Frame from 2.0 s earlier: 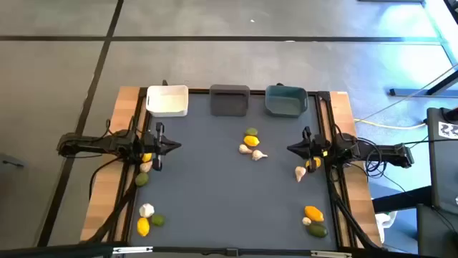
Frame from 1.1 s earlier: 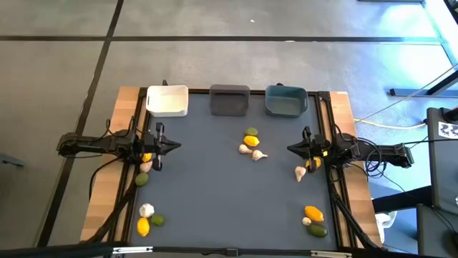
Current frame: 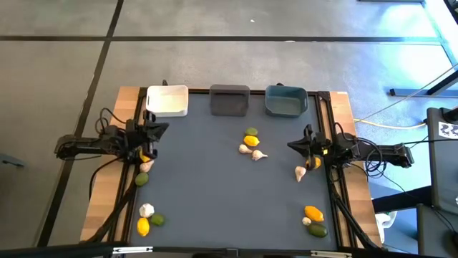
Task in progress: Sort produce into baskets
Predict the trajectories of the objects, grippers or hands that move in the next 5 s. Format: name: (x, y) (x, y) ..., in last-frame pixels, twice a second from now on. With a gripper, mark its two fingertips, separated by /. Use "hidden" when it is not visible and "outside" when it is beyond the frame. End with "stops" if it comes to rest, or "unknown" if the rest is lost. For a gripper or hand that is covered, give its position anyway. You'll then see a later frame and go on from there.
yellow lemon: (251, 141) (251, 141) (251, 141) (251, 141) (251, 141) (251, 141) (251, 141) (248, 126) (244, 110) (235, 96) (225, 95)
robot's left gripper: (169, 125)/(169, 125) (186, 121)/(186, 121) (211, 117)/(211, 117) (243, 126)/(243, 126) (254, 128)/(256, 139) (252, 132)/(254, 143) (251, 137)/(252, 146) (251, 138)/(252, 144) (249, 116)/(251, 123) (233, 91)/(237, 97) (222, 95)/(227, 99)
robot's right gripper: (288, 144)/(288, 144) (289, 134)/(289, 134) (291, 132)/(291, 131) stops

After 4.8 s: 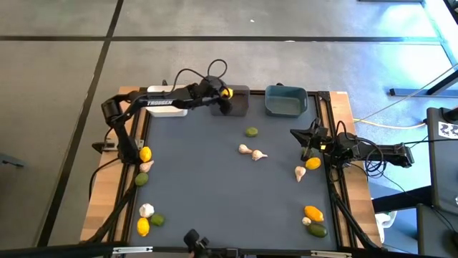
yellow lemon: (227, 93) (223, 98) (223, 99) (223, 100) (221, 105) stops
robot's left gripper: (224, 92)/(229, 96) (222, 98)/(227, 102) (221, 99)/(225, 104) (220, 99)/(225, 104) (222, 96)/(229, 102) (228, 113)/(232, 121) (231, 133)/(235, 142) stops
robot's right gripper: (290, 131)/(291, 131) (291, 131)/(291, 130) (291, 131)/(291, 130) (290, 131)/(290, 131) (290, 132)/(290, 131) (290, 131)/(291, 131) (284, 124)/(284, 124) (267, 120)/(268, 118) (255, 127)/(262, 116) (252, 135)/(256, 121) (250, 137)/(253, 126)

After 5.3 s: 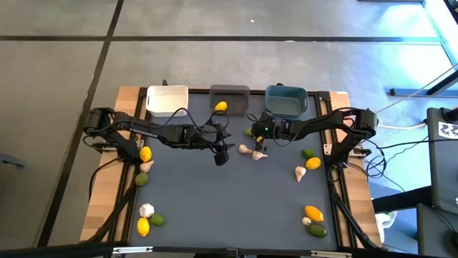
green lime: (251, 132) (252, 128) (265, 113) (276, 99) (280, 97) (277, 103) (276, 105) stops
robot's right gripper: (251, 135)/(252, 128) (252, 131)/(253, 126) (266, 115)/(268, 109) (277, 100)/(281, 95) (278, 101)/(281, 98) (276, 108)/(279, 104) (275, 108)/(279, 105) (275, 108)/(279, 105) (274, 106)/(280, 100) (272, 116)/(275, 109) (267, 132)/(271, 123)

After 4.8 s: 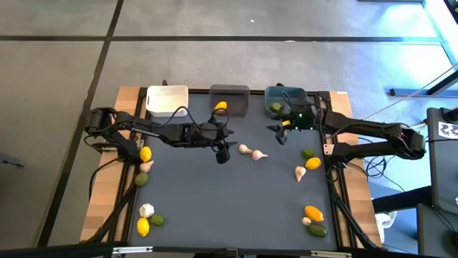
garlic bulb: (245, 149) (245, 149) (245, 149) (247, 146) (250, 145) (250, 145) (250, 145) (250, 145) (250, 145) (244, 142) (233, 133)
robot's left gripper: (234, 133)/(237, 142) (240, 134)/(242, 143) (245, 141)/(245, 149) (244, 142)/(244, 150) (245, 140)/(246, 148) (248, 136)/(249, 146) (252, 136)/(253, 146) (250, 140)/(250, 151) (251, 144)/(250, 149) (246, 140)/(246, 145) (233, 131)/(233, 136)
robot's right gripper: (267, 127)/(271, 119) (266, 138)/(270, 129) stops

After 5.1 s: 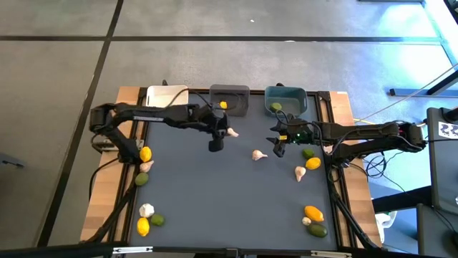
garlic bulb: (230, 132) hidden hidden hidden hidden hidden (170, 105) stops
robot's left gripper: (228, 129)/(229, 134) (201, 114)/(203, 119) (178, 101)/(182, 104) (175, 97)/(180, 99) (173, 97)/(181, 100) (176, 94)/(185, 99) (187, 113)/(194, 120) (204, 125)/(209, 133) (226, 129)/(229, 139) (243, 137)/(244, 147) (253, 143)/(252, 153)

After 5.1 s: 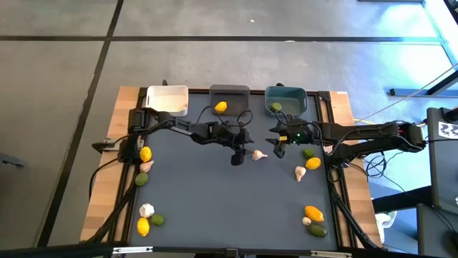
garlic bulb: (258, 155) (258, 156) (261, 155) (263, 154) (265, 154) (266, 154) (267, 154) (267, 154) (267, 153) (256, 144) (239, 131)
robot's left gripper: (254, 144)/(254, 153) (258, 150)/(257, 159) (257, 151)/(256, 158) (259, 152)/(258, 155) (258, 152)/(258, 152) (261, 148)/(260, 153) (267, 149)/(265, 159) (269, 151)/(267, 159) (268, 153)/(267, 157) (264, 145)/(263, 149) (244, 127)/(244, 132)
robot's right gripper: (266, 139)/(270, 131) (266, 139)/(270, 131) (266, 139)/(270, 131) (265, 142)/(269, 134) (265, 145)/(269, 137) (273, 153)/(276, 145) stops

